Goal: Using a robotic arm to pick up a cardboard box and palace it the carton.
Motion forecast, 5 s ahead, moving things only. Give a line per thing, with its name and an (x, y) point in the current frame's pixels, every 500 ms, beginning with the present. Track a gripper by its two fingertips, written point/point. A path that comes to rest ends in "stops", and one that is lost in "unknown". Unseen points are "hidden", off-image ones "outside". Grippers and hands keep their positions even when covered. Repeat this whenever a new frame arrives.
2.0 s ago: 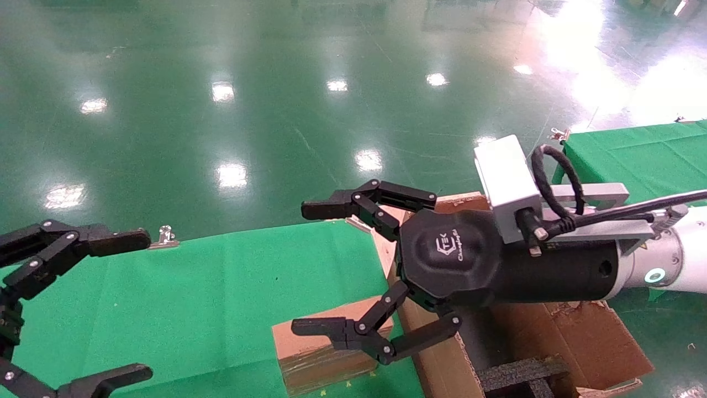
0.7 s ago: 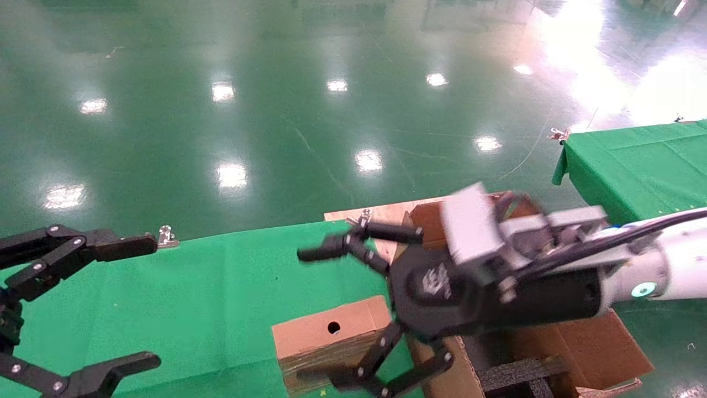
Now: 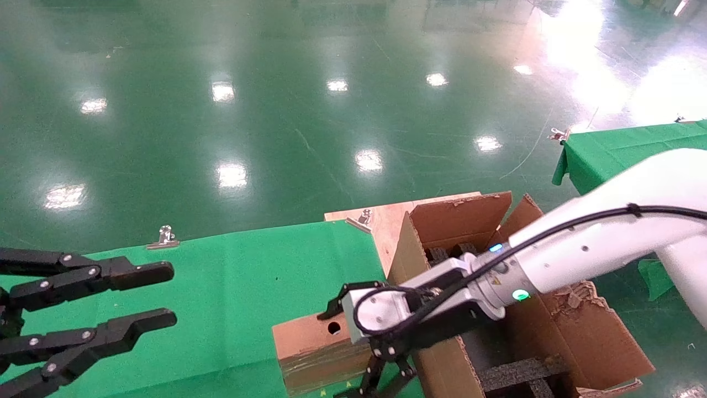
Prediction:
small brown cardboard box: (334, 346) (334, 346) (334, 346) (334, 346) (334, 341) (354, 311) (404, 259) (454, 207) (535, 220) (556, 248) (555, 249)
robot's left gripper: (68, 374)/(68, 322) (73, 353)/(73, 339) (73, 349)/(73, 342) (72, 357)/(72, 335) (63, 387)/(63, 313) outside/(47, 298) outside/(40, 294) stops
robot's right gripper: (326, 396)/(312, 334) (339, 373)/(319, 321) (343, 361)/(322, 313) (340, 360)/(322, 318) (332, 352)/(322, 329) (328, 298)/(323, 286) (344, 233)/(340, 221) (438, 207)/(435, 196) (528, 230)/(526, 220) (546, 248)/(544, 239) (542, 238)/(546, 232)

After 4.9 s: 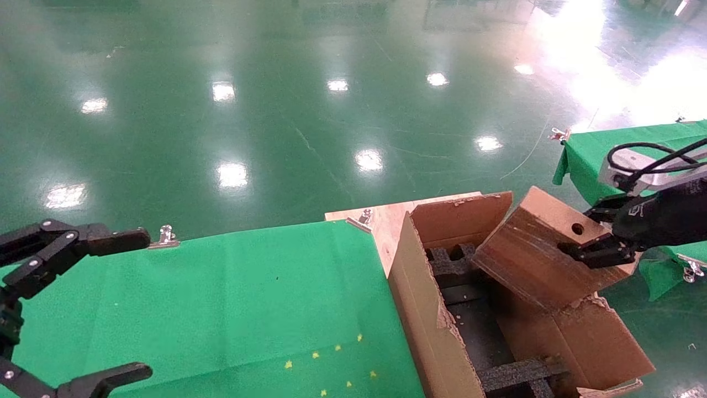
small brown cardboard box: (555, 249) (559, 249) (556, 264) (554, 280) (551, 295) (540, 299) (534, 304) (532, 310) (531, 312) (530, 313) (515, 325)
robot's right gripper: (540, 240)/(543, 233) (545, 244)/(551, 241) (553, 268)/(559, 265) (550, 277)/(556, 275) (536, 283)/(542, 280) (522, 289)/(527, 287) (516, 300)/(521, 297) (513, 311)/(518, 308) (510, 316)/(515, 312) (510, 310)/(519, 303) (505, 290)/(525, 277)

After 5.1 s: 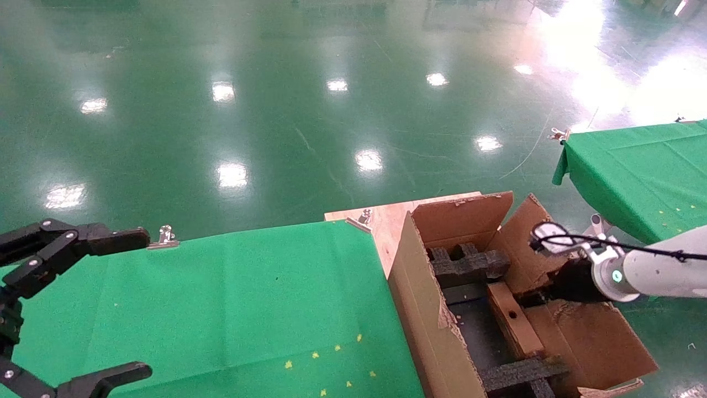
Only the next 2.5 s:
robot's right gripper: (502, 281)/(524, 266) (465, 216)/(491, 193) (442, 200)/(468, 172) (407, 214)/(431, 183) (353, 239)/(372, 200) (309, 268)/(323, 216)

